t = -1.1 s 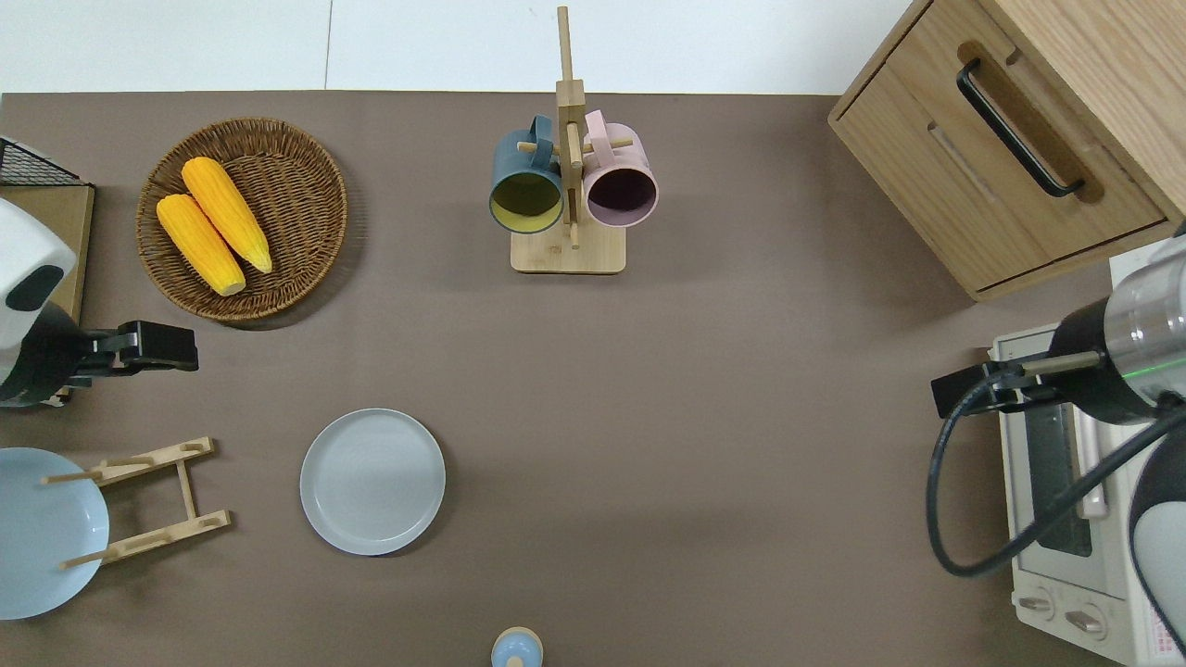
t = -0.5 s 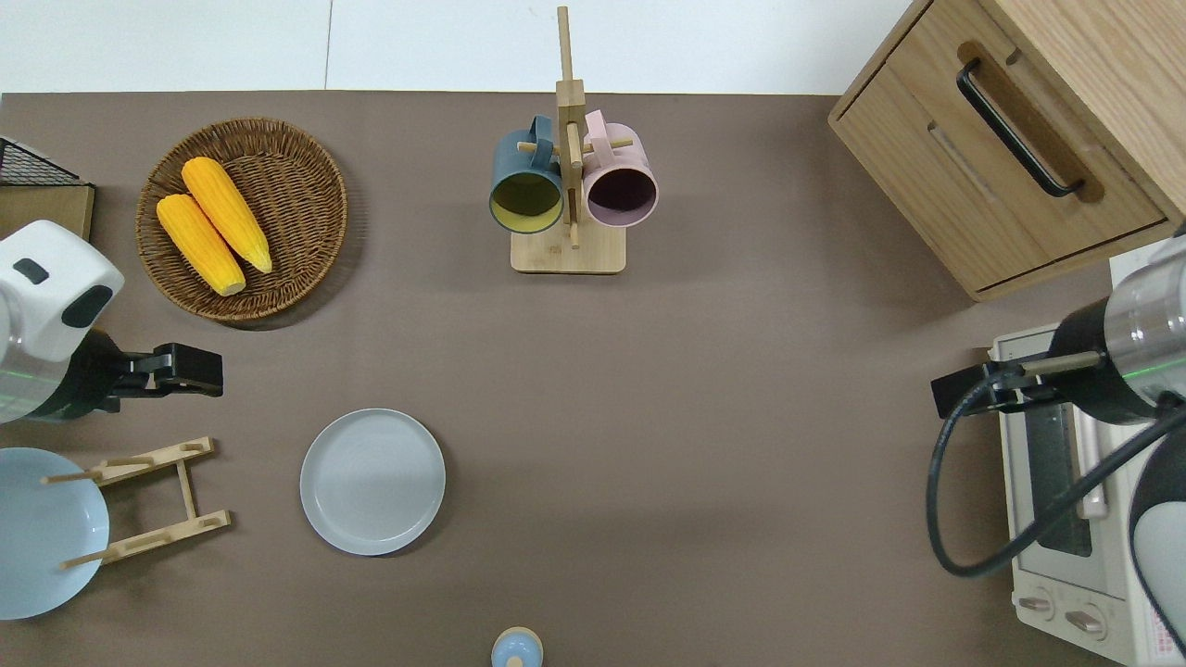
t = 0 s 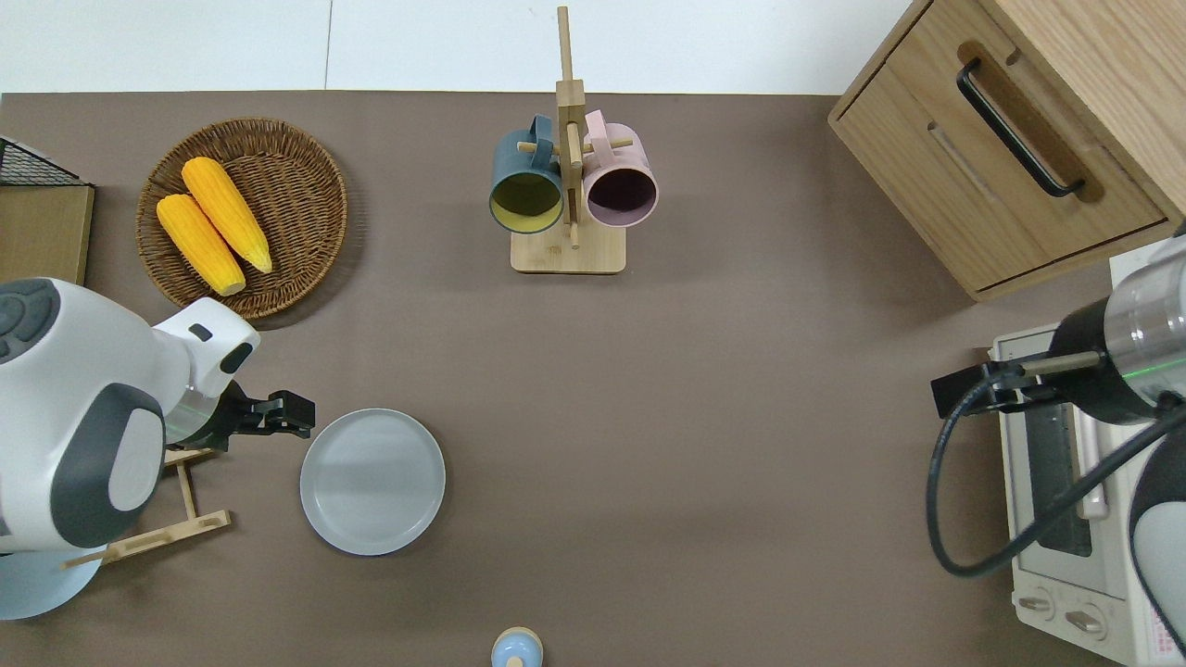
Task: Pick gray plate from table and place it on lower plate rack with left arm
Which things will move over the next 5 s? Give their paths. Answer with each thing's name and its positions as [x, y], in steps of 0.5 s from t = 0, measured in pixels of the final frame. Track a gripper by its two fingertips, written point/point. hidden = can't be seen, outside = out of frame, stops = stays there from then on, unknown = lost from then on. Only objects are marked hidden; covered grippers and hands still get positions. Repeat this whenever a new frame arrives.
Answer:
gray plate: [373, 482] [373, 482] [373, 482] [373, 482] [378, 466] [357, 447] [312, 443] [245, 460] [178, 478] [70, 501] [98, 510]
left gripper: [313, 409]/[311, 428] [329, 428]/[326, 445] [340, 443]/[336, 460] [342, 452]/[337, 470] [335, 446]/[329, 460] [301, 433]/[297, 446] [253, 427]/[250, 439] [196, 434]/[193, 445] [139, 441]/[137, 450] [54, 456]/[56, 465] [115, 454]/[117, 463]

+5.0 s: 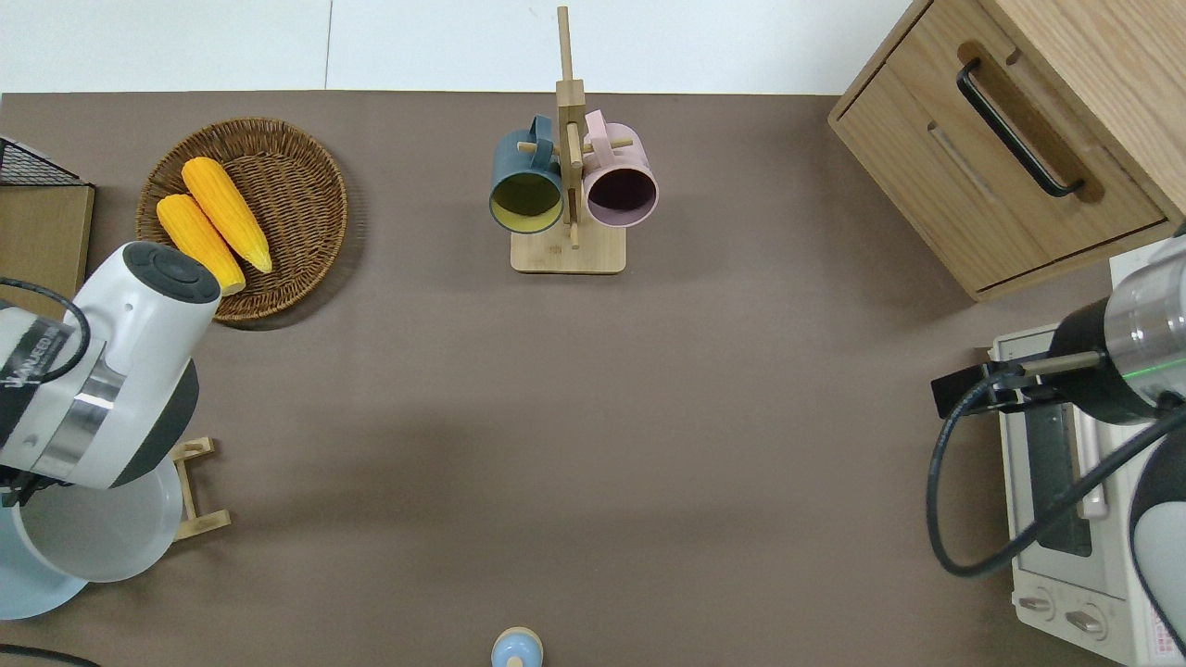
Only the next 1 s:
gray plate: [98, 510] [116, 510] [132, 510]
left gripper: [115, 454]/[117, 463] [150, 452]/[145, 462] [180, 450]/[170, 461]

